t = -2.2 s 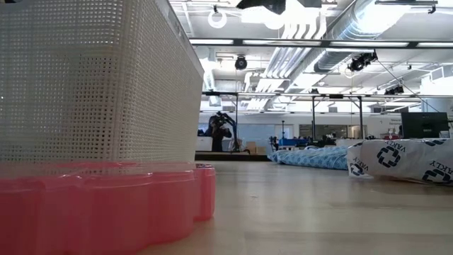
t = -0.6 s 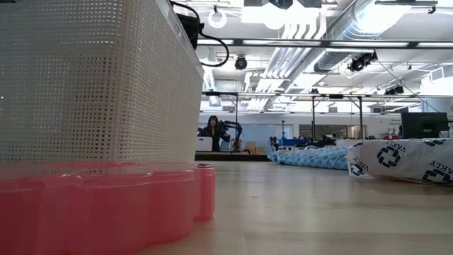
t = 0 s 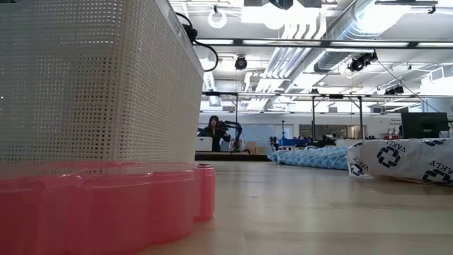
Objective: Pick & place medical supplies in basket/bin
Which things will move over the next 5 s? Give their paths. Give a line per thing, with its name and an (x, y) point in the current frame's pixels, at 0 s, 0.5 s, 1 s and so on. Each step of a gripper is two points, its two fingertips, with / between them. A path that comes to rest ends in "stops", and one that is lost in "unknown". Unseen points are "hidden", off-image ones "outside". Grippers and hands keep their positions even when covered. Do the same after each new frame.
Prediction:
robot's left gripper: (137, 95)/(140, 81) (137, 81)/(140, 74) (127, 111)/(134, 104) (141, 119)/(148, 112) (140, 138)/(148, 131) (130, 147)/(148, 135) (133, 150)/(145, 142) (151, 127)/(154, 124) (155, 123)/(151, 124) (157, 120)/(149, 125) (138, 107)/(132, 111)
robot's right gripper: outside outside/(246, 1) outside/(246, 5) outside/(246, 5) outside/(246, 4) outside/(246, 4) outside/(246, 4) outside/(246, 5) outside/(246, 5) outside/(246, 4) (256, 3)/(261, 15)

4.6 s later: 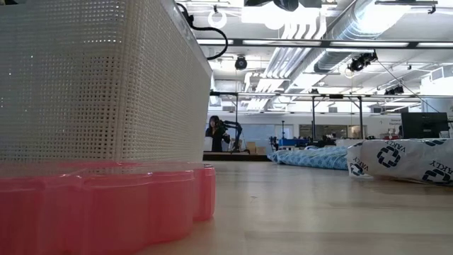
white Vakly gauze roll package: (414, 161) (414, 161) (414, 161) (414, 161) (414, 161) (414, 161) (407, 158) (373, 158) (363, 160) (362, 163) (358, 159)
robot's left gripper: (156, 120)/(146, 126) (134, 101)/(130, 103) (124, 64)/(125, 58) (112, 26)/(113, 15) (114, 18)/(114, 7) (114, 18)/(114, 7) (117, 21)/(118, 11) (119, 24)/(121, 15) stops
robot's right gripper: outside/(246, 5) (256, 4)/(261, 16) (255, 3)/(261, 15) (323, 35)/(330, 44) (415, 96)/(438, 107) (452, 134)/outside (415, 151)/(440, 159) (298, 70)/(320, 110) (357, 115)/(377, 145) (344, 121)/(368, 156) (365, 102)/(382, 139)

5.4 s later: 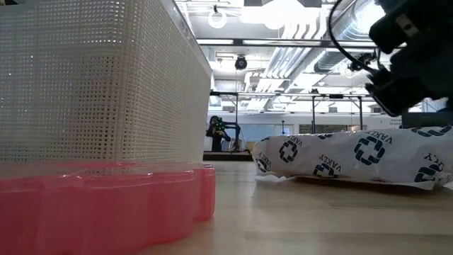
white Vakly gauze roll package: (355, 157) (353, 156) (351, 156) (314, 157) (287, 157) (286, 158) (273, 156) (256, 143) (272, 90) (259, 17) hidden
robot's left gripper: (110, 27)/(112, 17) (110, 27)/(111, 17) (111, 27)/(113, 18) (111, 27)/(113, 18) (111, 27)/(113, 18) (111, 27)/(113, 18) (111, 27)/(113, 18) (111, 27)/(113, 18) (117, 21)/(119, 12) outside outside
robot's right gripper: (448, 94)/outside (443, 114)/outside (409, 137)/outside (308, 109)/(327, 133) (334, 134)/(353, 153) (323, 133)/(343, 155) (313, 150)/(328, 168) (293, 135)/(293, 135) (283, 57)/(283, 57) outside outside

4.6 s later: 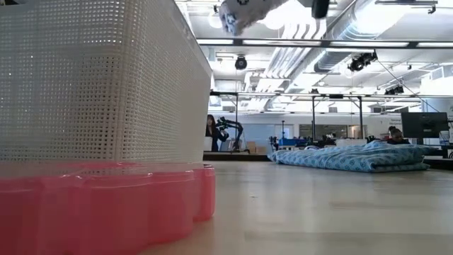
robot's left gripper: outside outside outside outside outside outside outside outside (103, 35)/(109, 20) (93, 49)/(100, 39) (87, 46)/(100, 39)

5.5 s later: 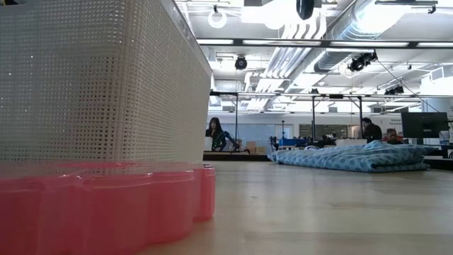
robot's left gripper: (88, 38)/(104, 34) (101, 45)/(121, 40) (77, 72)/(104, 67) (63, 78)/(99, 74) (64, 56)/(106, 50) (89, 26)/(109, 16) (64, 20)/(63, 7) (10, 67)/(10, 67) (22, 104)/(18, 104) (60, 105)/(57, 107) (54, 101)/(51, 102)
robot's right gripper: outside outside outside outside outside outside outside/(271, 3) outside/(271, 5) outside/(271, 5) outside/(271, 10) outside/(271, 10)

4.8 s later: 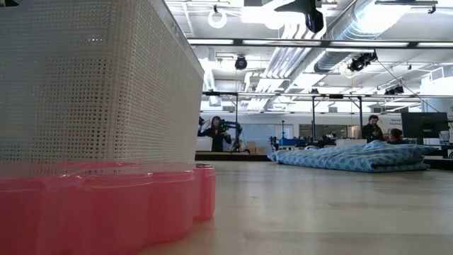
robot's left gripper: (60, 103)/(57, 106) (63, 89)/(61, 89) (140, 67)/(141, 65) (106, 126)/(105, 126) (75, 127)/(73, 127) (97, 97)/(95, 96) (115, 94)/(114, 91) (101, 68)/(100, 64) outside outside outside
robot's right gripper: outside/(271, 10) outside/(271, 10) outside/(271, 8) outside/(271, 9) outside/(272, 9) outside/(272, 10) outside/(272, 10) outside/(272, 10) outside outside outside

